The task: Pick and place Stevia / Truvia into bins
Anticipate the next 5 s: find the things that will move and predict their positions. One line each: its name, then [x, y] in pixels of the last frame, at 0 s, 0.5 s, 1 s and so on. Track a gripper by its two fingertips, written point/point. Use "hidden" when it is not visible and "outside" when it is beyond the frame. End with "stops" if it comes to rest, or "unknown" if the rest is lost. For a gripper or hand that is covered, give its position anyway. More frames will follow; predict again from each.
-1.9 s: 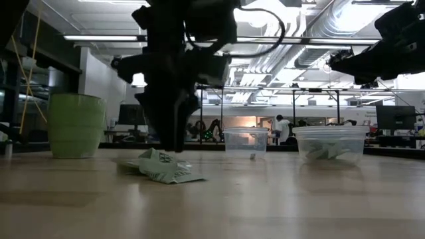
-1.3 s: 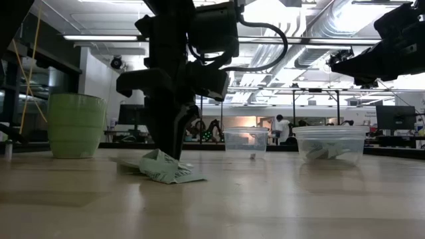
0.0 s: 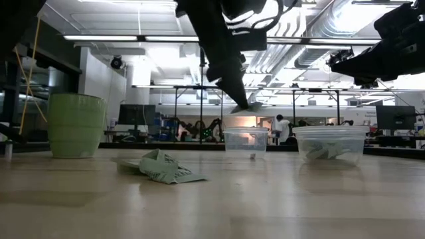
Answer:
green sweetener packet: [247, 108] [247, 145] [246, 149] [245, 153] stops
green sweetener packet: [159, 159] [159, 159] [159, 159] [159, 159] [159, 160] [161, 160] [161, 161] [161, 161] [149, 161] [145, 162] [144, 161]
green sweetener packet: [135, 166] [135, 166] [135, 166] [135, 166] [135, 166] [135, 166] [135, 166] [135, 166] [124, 166] stops
robot's left gripper: [245, 106]/[245, 106] [244, 112]/[244, 114] [230, 114]/[228, 112] [197, 105]/[186, 98] [188, 130]/[173, 127] [173, 150]/[160, 149] [177, 149]/[164, 148] [181, 153]/[168, 152] [178, 158]/[165, 159] [167, 159]/[154, 160] [163, 159]/[157, 160]

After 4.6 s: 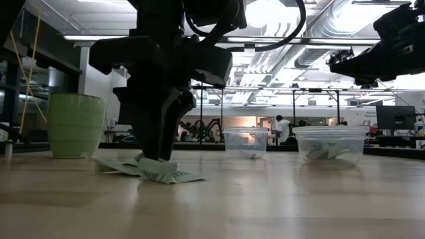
green sweetener packet: [145, 162] [143, 161] [145, 162] [147, 163] [155, 144] [221, 107] [245, 111] [244, 139] [244, 151] stops
green sweetener packet: [121, 167] [121, 167] [117, 167] [114, 167] stops
robot's left gripper: [167, 159]/[155, 160] [163, 159]/[157, 160] [162, 159]/[155, 160] [157, 160]/[154, 160] [159, 144]/[158, 144] [228, 95]/[228, 95] [250, 104]/[250, 104] [246, 108]/[246, 109] [222, 96]/[222, 92] [157, 130]/[150, 130] [150, 155]/[144, 159]

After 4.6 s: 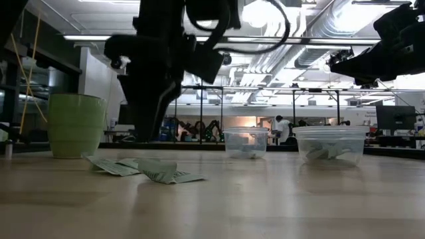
green sweetener packet: [137, 163] [137, 163] [139, 164] [184, 155] [255, 104] [246, 120] [237, 143] [241, 146] stops
robot's left gripper: [154, 139]/[147, 140] [149, 158]/[143, 161] [150, 165]/[144, 166] [184, 147]/[184, 147] [248, 93]/[248, 93] [242, 111]/[242, 111] [244, 103]/[245, 107] [237, 80]/[224, 65] [199, 129]/[183, 123] [174, 163]/[154, 159] [174, 165]/[162, 163]

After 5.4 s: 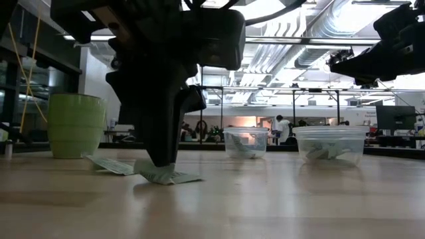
green sweetener packet: [166, 173] [167, 173] [166, 173] [166, 172] [169, 172] [167, 171] [192, 153] [254, 161] [254, 161] [253, 160] [248, 151]
robot's left gripper: [171, 164]/[166, 163] [172, 163]/[171, 163] [175, 122]/[174, 122] [185, 147]/[170, 135] [170, 173]/[154, 169] [169, 177]/[165, 176] [188, 143]/[188, 143] [231, 107]/[231, 107] [255, 138]/[255, 137] [253, 160]/[254, 162] [250, 154]/[250, 154]

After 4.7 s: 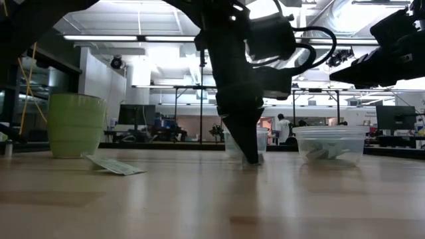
green sweetener packet: [252, 160] [247, 137] [247, 130] [247, 147] stops
green sweetener packet: [113, 165] [113, 165] [113, 165] [113, 165] [113, 165] [113, 165] [116, 166] [126, 166] [135, 162] [203, 119] [243, 102]
robot's left gripper: [252, 164]/[253, 166] [247, 127]/[247, 128] [241, 120]/[241, 121] [224, 118]/[222, 119] [178, 113]/[164, 105] [117, 148]/[88, 153] [107, 162]/[77, 171] [128, 168]/[103, 174] [119, 175]/[118, 175] [196, 118]/[196, 118] [239, 112]/[240, 112]

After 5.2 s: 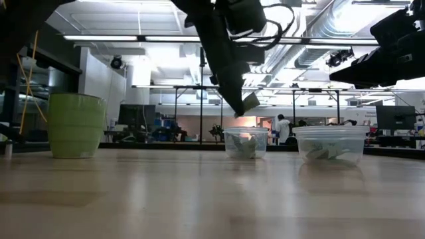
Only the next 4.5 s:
green sweetener packet: [248, 104] [246, 145] stops
robot's left gripper: [240, 113]/[241, 114] [244, 109]/[246, 110] [232, 82]/[234, 80] [156, 54]/[155, 52] [116, 50]/[116, 49] [104, 56]/[103, 55] [97, 57]/[95, 55] stops
robot's right gripper: [331, 79]/[331, 79] [331, 79]/[331, 79] [332, 79]/[331, 79] [331, 81]/[331, 81] [329, 75]/[329, 75] [335, 50]/[334, 50] [341, 46]/[340, 47] [340, 50]/[339, 51] stops

